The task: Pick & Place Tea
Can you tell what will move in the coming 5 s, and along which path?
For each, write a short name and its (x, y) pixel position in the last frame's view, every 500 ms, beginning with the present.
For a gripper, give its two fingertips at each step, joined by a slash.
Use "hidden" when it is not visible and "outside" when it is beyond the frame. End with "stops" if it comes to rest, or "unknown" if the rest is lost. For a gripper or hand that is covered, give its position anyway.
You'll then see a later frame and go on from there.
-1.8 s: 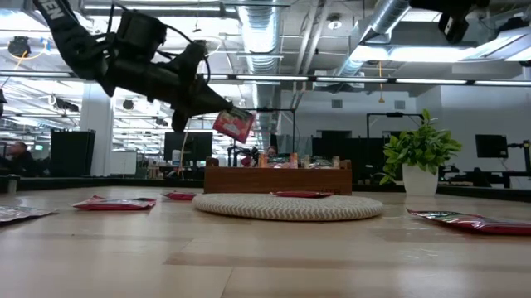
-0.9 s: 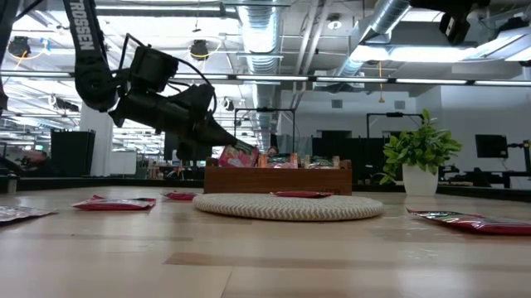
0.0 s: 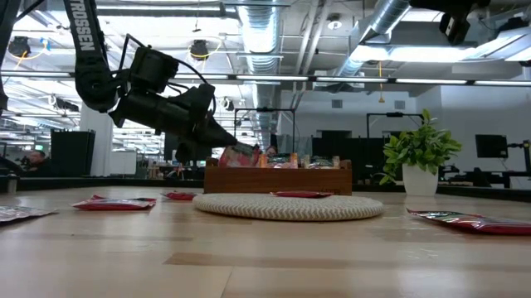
red tea packet: (239, 161) (237, 172) stops
red tea packet: (182, 196) (182, 196) (182, 196) (182, 196) (182, 196) (182, 196) (182, 196) (180, 196) (177, 195) (164, 194) (123, 194)
robot's left gripper: (235, 141)/(236, 140) (234, 139)/(238, 133) (212, 124)/(212, 114) (176, 147)/(179, 141) (178, 157)/(179, 155) (184, 171)/(185, 170) (178, 186)/(181, 186) (173, 198)/(176, 198) (158, 204)/(158, 204) (136, 202)/(137, 203) (113, 192)/(113, 192)

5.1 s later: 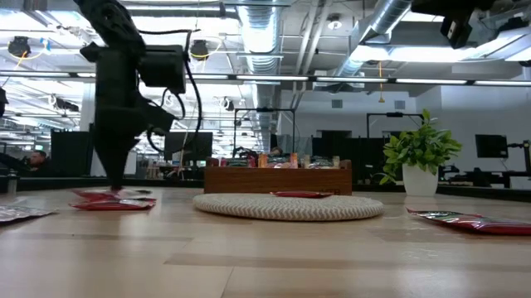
red tea packet: (111, 195) (119, 184) (173, 127) (240, 82) (253, 120) (239, 146) (239, 156) (239, 162) (236, 171) stops
robot's left gripper: (110, 186)/(110, 186) (120, 167)/(120, 167) (165, 104)/(165, 104) (225, 63)/(225, 63) (239, 101)/(239, 101) (226, 127)/(226, 127) (227, 136)/(227, 136) (226, 145)/(226, 145) (222, 152)/(222, 152) stops

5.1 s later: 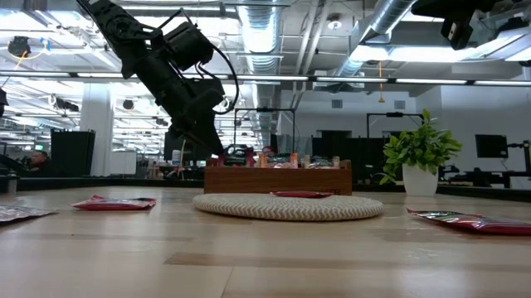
red tea packet: (115, 204) (115, 204) (115, 204) (115, 204) (115, 204) (116, 204) (121, 201) (153, 179) (201, 144) (231, 135) (238, 151)
robot's left gripper: (220, 153)/(223, 152) (219, 140)/(224, 139) (158, 128)/(159, 120) (129, 185)/(125, 183) (129, 185)/(125, 181) (111, 213)/(105, 213) (108, 210)/(105, 211) (118, 198)/(118, 198) (197, 126)/(197, 126) (228, 117)/(228, 117) (232, 135)/(232, 135)

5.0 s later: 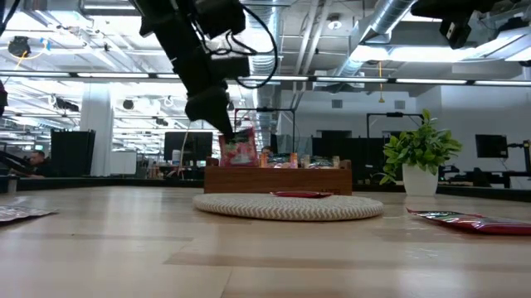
red tea packet: (238, 151) (236, 157) (237, 159) (237, 160) (237, 176) stops
light brown tea packet: (13, 214) (13, 214) (13, 214) (13, 214) (13, 214) (13, 214) (13, 214) (13, 214) (13, 214) (17, 214) (35, 210)
robot's left gripper: (232, 135)/(232, 135) (230, 142)/(230, 142) (233, 143)/(233, 143) (233, 143)/(233, 143) (232, 142)/(232, 145) (219, 121)/(219, 128) (127, 107)/(125, 98) (38, 140)/(28, 134) (14, 177)/(1, 172) (15, 226)/(1, 232) (43, 224)/(43, 224)

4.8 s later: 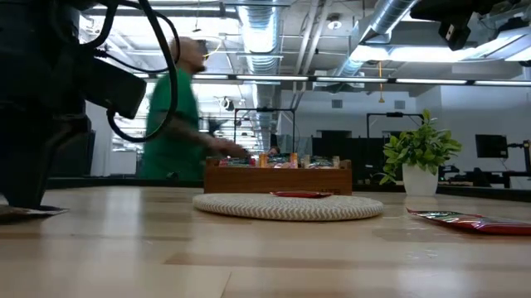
light brown tea packet: (20, 214) (57, 204) (74, 172) (190, 76) (235, 66) (281, 55) (318, 48) (323, 51) (328, 54) stops
robot's left gripper: (30, 226)/(26, 228) (84, 196)/(84, 196) (97, 156)/(97, 156) (196, 68)/(196, 68) (298, 34)/(298, 34) (304, 39)/(304, 39) (314, 36)/(314, 36) (323, 39)/(323, 39) stops
robot's right gripper: (410, 14)/(410, 16) (410, 14)/(410, 16) (410, 14)/(410, 16) (409, 9)/(408, 11) (374, 19)/(374, 21) (343, 15)/(343, 17) (335, 16)/(334, 30) (327, 26)/(329, 47) (329, 39)/(330, 49) (330, 44)/(330, 44) (330, 44)/(330, 44)

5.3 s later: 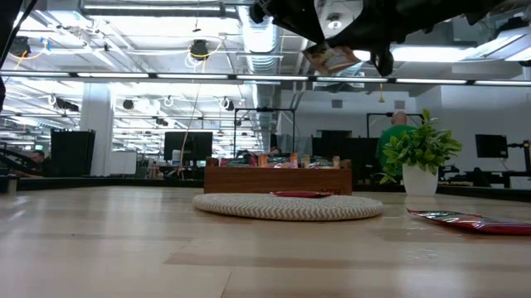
light brown tea packet: (331, 57) (327, 91) (322, 124) (319, 151) (319, 151) (321, 155) (323, 162) stops
robot's left gripper: (320, 39)/(321, 39) (270, 53)/(275, 59) (180, 88)/(185, 95) (134, 110)/(139, 115) (142, 103)/(147, 107) (144, 103)/(148, 107) (144, 104)/(147, 108) (146, 104)/(150, 108) (149, 103)/(153, 107) stops
robot's right gripper: (330, 45)/(330, 45) (337, 71)/(337, 71) (319, 114)/(319, 114) (319, 137)/(319, 138) (320, 135)/(320, 135) (318, 135)/(320, 137) (316, 134)/(323, 138) (317, 133)/(317, 133) (319, 142)/(319, 142) (313, 152)/(313, 152) (323, 155)/(323, 155)

